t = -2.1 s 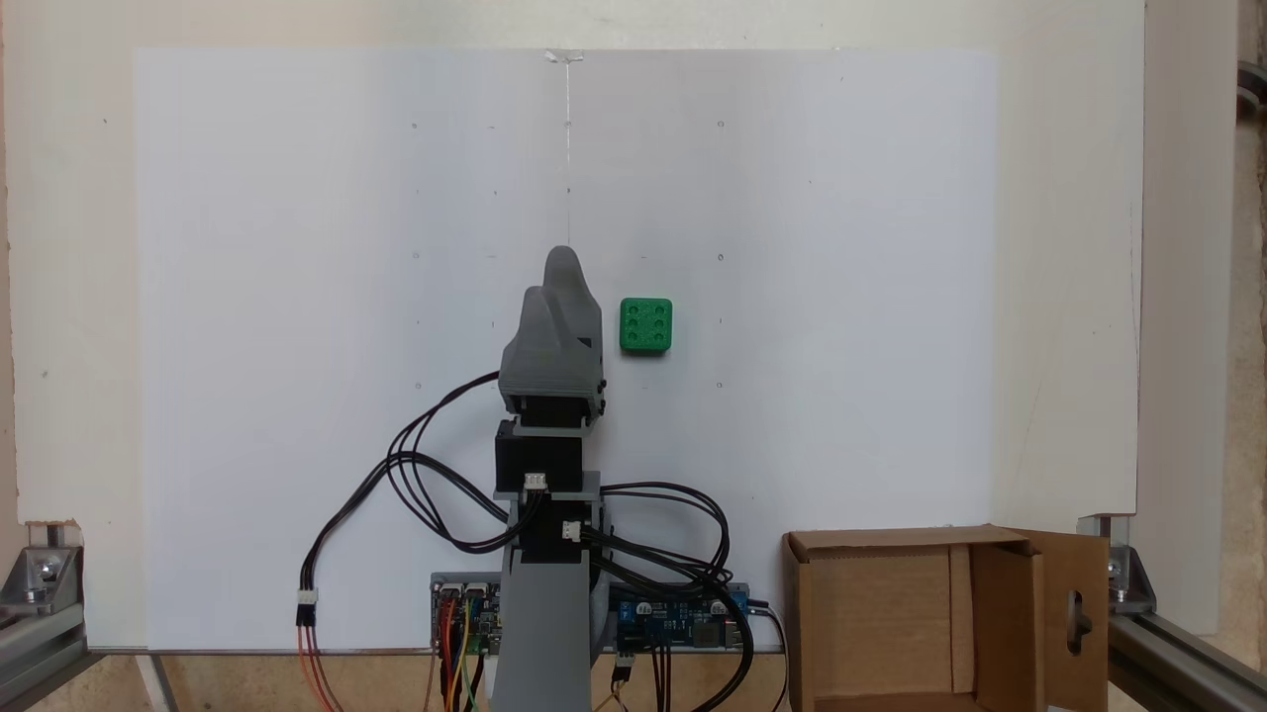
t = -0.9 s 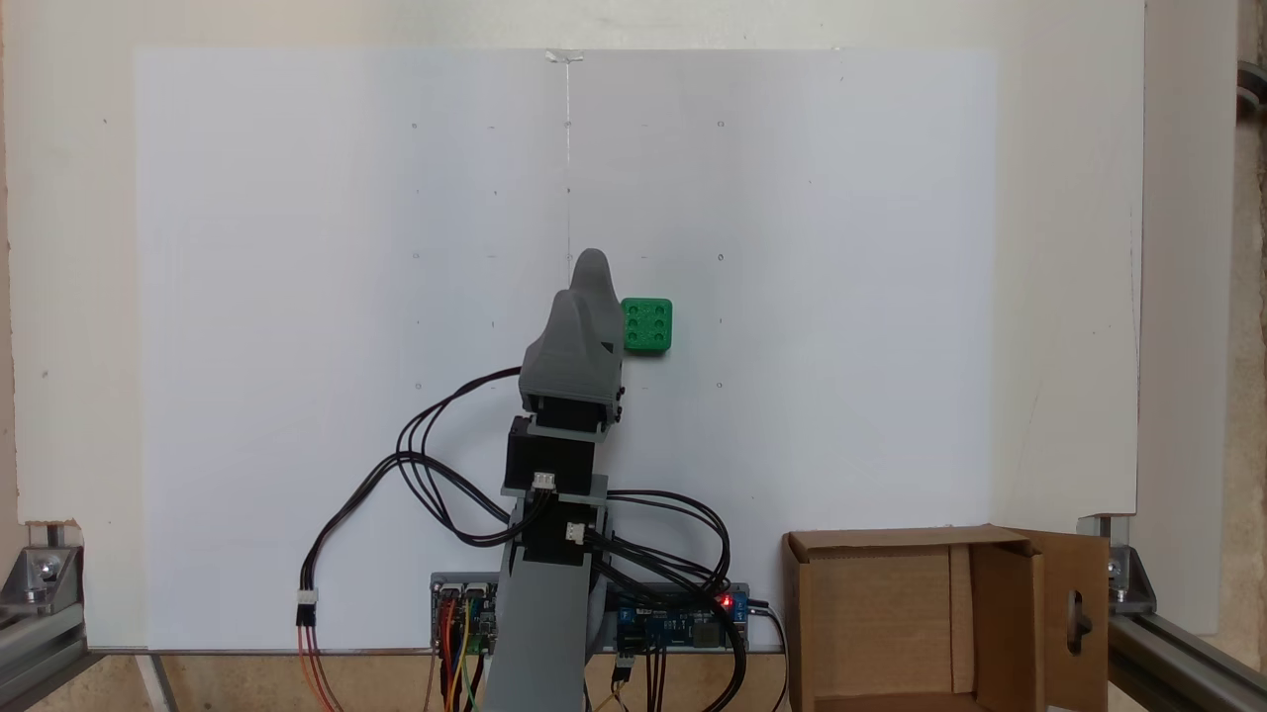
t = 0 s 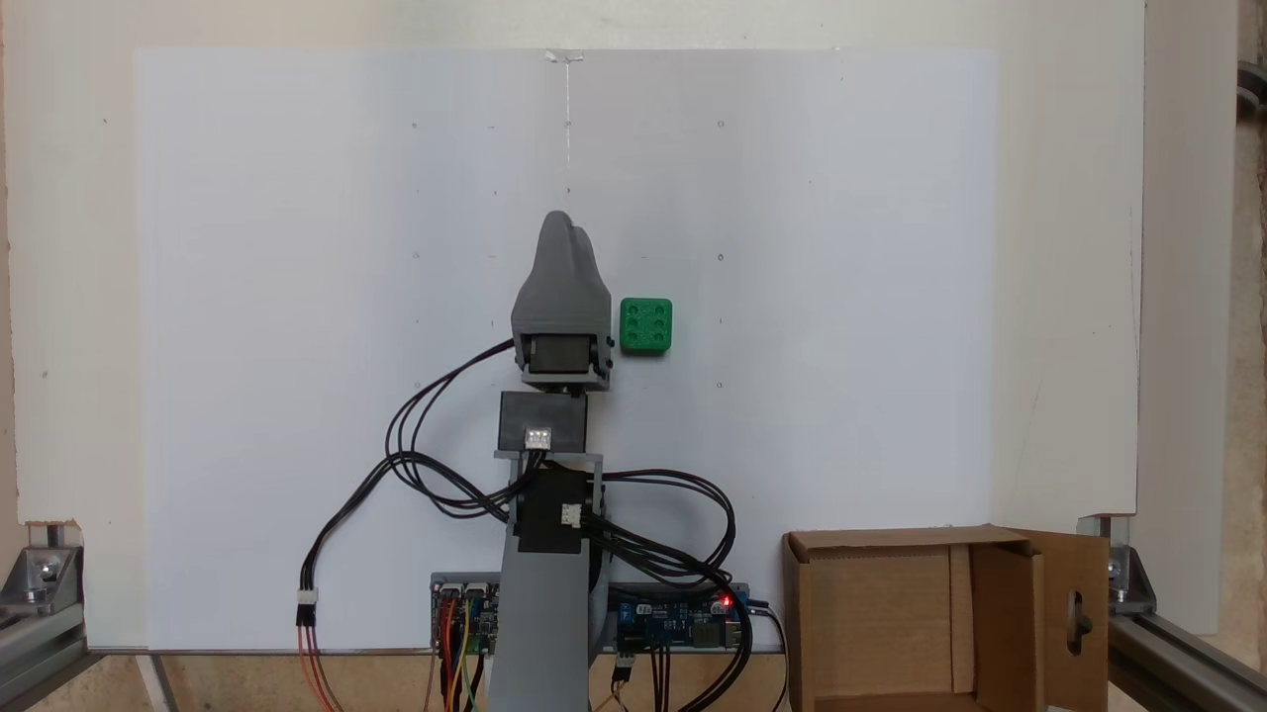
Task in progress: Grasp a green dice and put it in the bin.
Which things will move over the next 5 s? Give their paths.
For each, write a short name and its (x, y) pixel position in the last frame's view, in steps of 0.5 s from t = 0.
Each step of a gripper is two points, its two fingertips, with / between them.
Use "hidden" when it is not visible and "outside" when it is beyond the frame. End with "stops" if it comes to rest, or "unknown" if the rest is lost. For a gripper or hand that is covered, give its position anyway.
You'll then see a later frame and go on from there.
grey robot gripper: (556, 216)/(566, 222) (564, 204)/(566, 225) (590, 299)/(586, 332) (669, 309)/(651, 356) (668, 299)/(660, 363) (670, 273)/(659, 351) (672, 264)/(657, 346) (667, 268)/(654, 349) stops

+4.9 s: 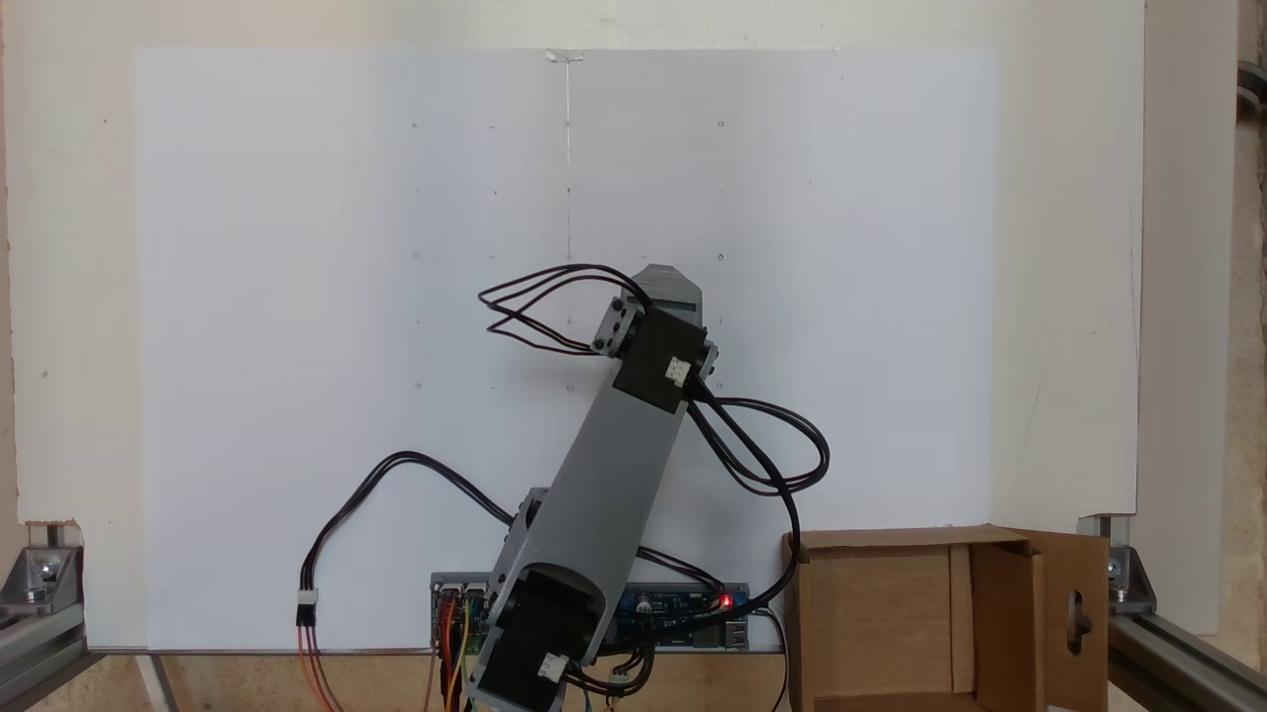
grey robot gripper: (661, 267)/(645, 350) (659, 267)/(643, 350) (658, 283)/(645, 351) (667, 291)/(654, 353) (682, 294)/(668, 354) (698, 298)/(682, 356) (773, 420)/(758, 440) (863, 572)/(848, 544) (921, 678)/(913, 626) (898, 652)/(902, 616) (738, 373)/(737, 380)

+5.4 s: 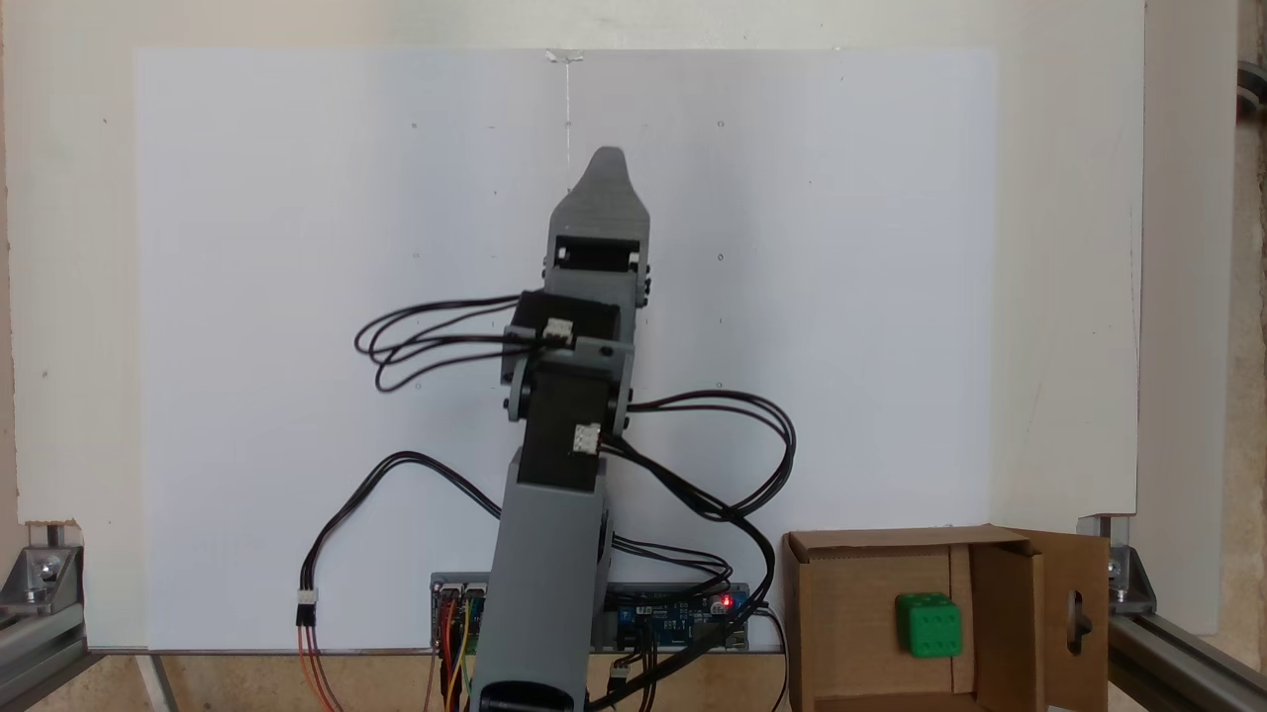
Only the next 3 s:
grey robot gripper: (610, 150)/(606, 192) (582, 192)/(580, 214) (552, 194)/(560, 204) (565, 227)/(582, 232) (569, 246)/(588, 245) (562, 270)/(585, 253) (554, 281)/(580, 251)

